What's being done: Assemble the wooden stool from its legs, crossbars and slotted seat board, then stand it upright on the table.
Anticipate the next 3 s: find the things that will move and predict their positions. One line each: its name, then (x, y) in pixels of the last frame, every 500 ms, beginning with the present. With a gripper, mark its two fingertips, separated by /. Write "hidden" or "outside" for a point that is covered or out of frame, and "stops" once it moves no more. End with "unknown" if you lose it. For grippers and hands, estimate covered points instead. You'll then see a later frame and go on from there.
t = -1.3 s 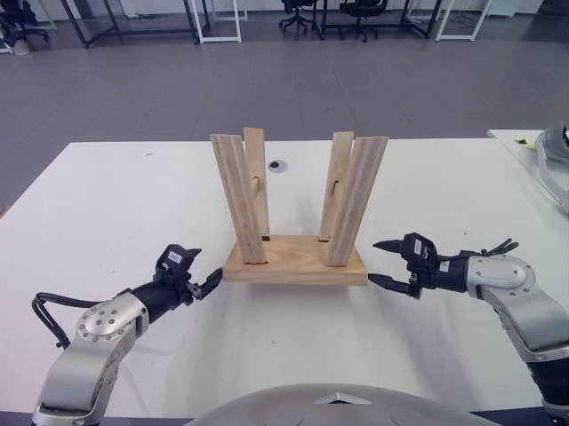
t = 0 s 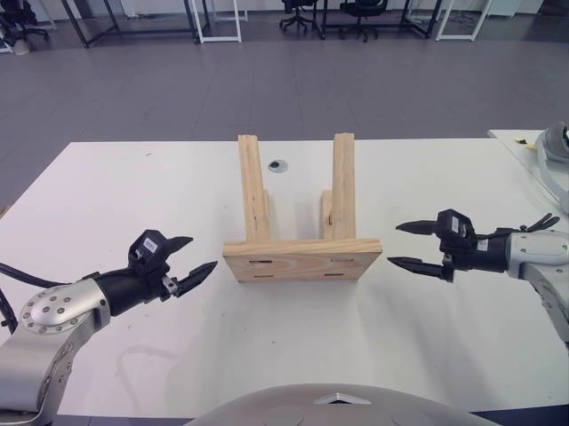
wooden stool: (300, 228) (300, 228) (300, 216) (302, 175) (317, 199) (325, 206) (306, 213)
left gripper: (193, 239)/(217, 262) (236, 249)/(249, 272) (229, 228)/(236, 243) (212, 185)/(214, 177) (226, 180)/(226, 166) (239, 173)/(240, 159) (215, 185)/(208, 159)
right gripper: (396, 227)/(388, 258) (365, 248)/(360, 275) (372, 233)/(365, 251) (381, 141)/(379, 131) (397, 166)/(397, 151) (405, 185)/(406, 171) (389, 198)/(388, 159)

